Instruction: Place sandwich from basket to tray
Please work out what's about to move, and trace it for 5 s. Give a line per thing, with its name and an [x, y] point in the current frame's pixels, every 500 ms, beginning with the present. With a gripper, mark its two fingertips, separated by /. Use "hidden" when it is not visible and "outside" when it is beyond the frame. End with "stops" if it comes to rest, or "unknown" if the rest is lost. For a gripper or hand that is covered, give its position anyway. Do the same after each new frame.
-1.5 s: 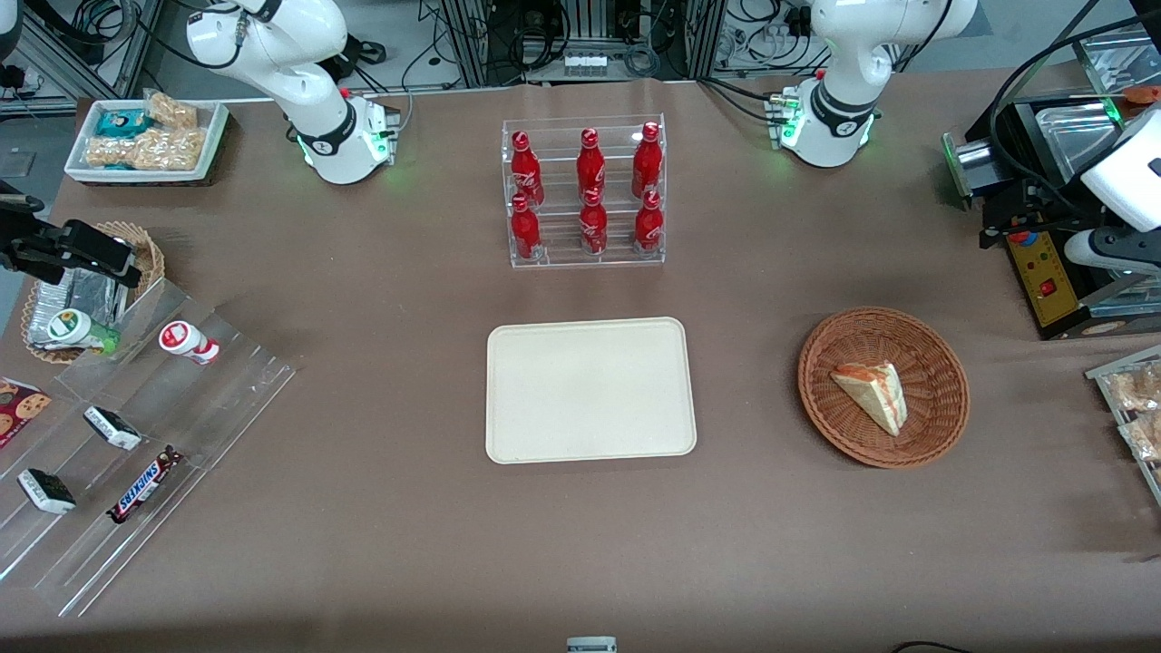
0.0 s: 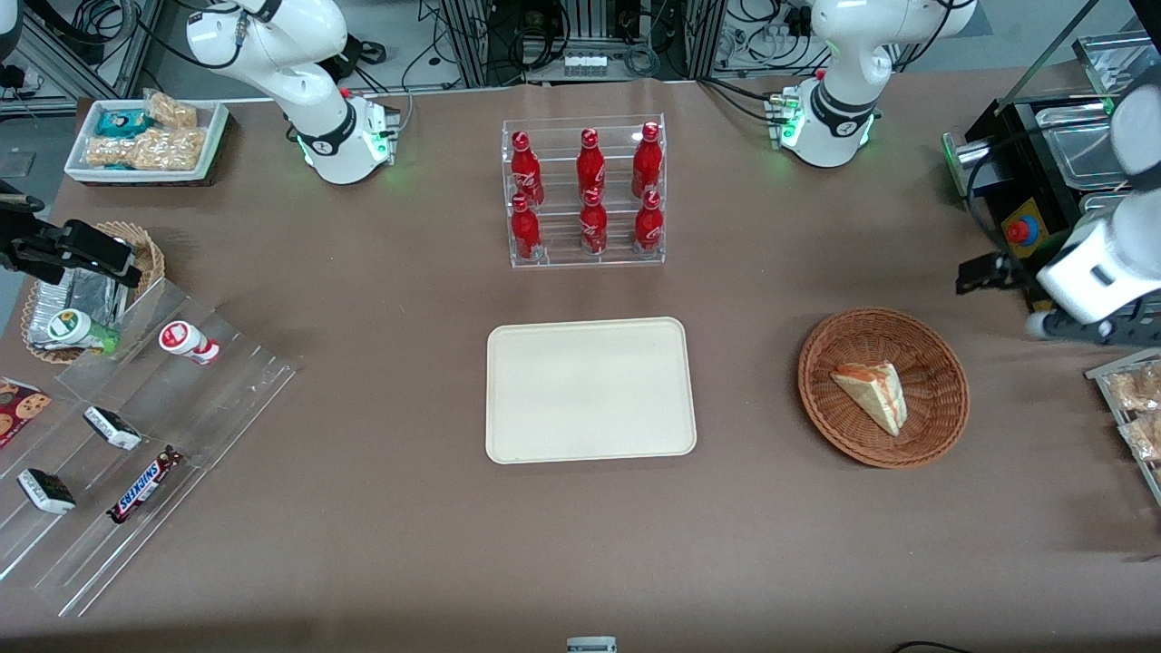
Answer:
wedge sandwich: [873, 394] [873, 394] [873, 394] [873, 394] [873, 394] [876, 390] [778, 385] [651, 385] [600, 383] [591, 381] [590, 381]
gripper: [960, 289]/[1026, 296] [919, 345]/[973, 343] [894, 379]/[935, 350] [874, 393]/[907, 359] [862, 404]/[886, 371] [874, 384]/[885, 370] [781, 373]/[790, 367] [632, 365]/[640, 364] [592, 364]/[600, 363] [572, 365]/[602, 363] [604, 354]/[662, 345]

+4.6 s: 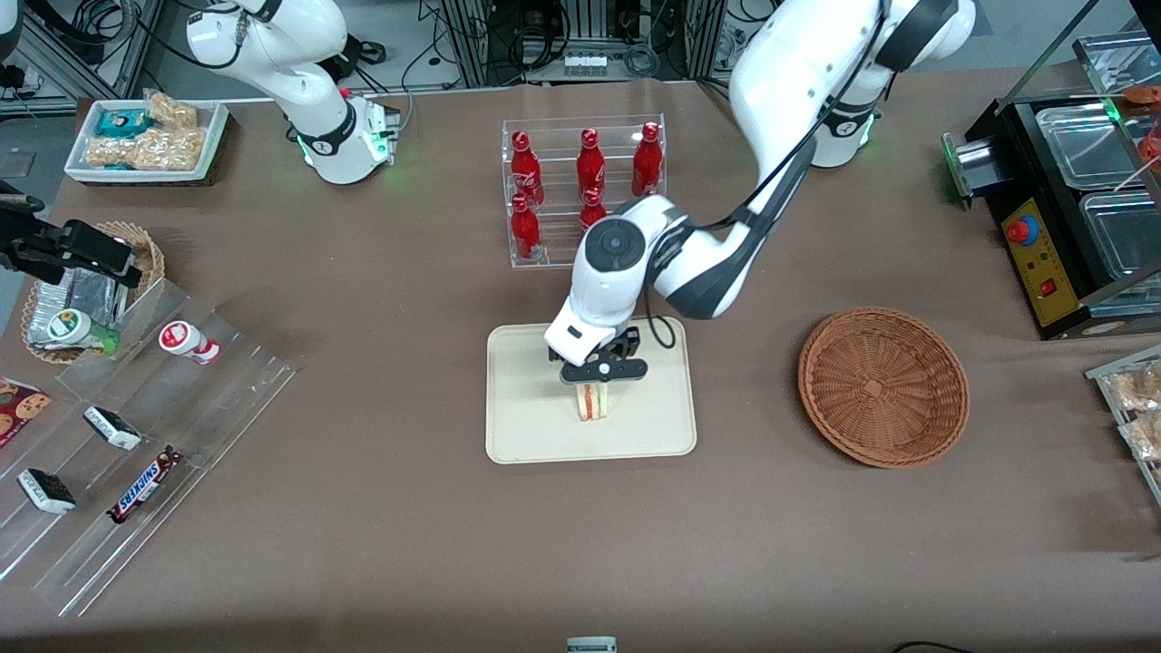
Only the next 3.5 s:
gripper: [568, 365]/[610, 362] [630, 349]/[689, 336] [738, 354]/[801, 338] [862, 339]/[928, 327] [946, 299]/[1016, 291] [982, 273]/[1054, 267] [969, 265]/[1042, 262] [971, 258]/[1045, 255]

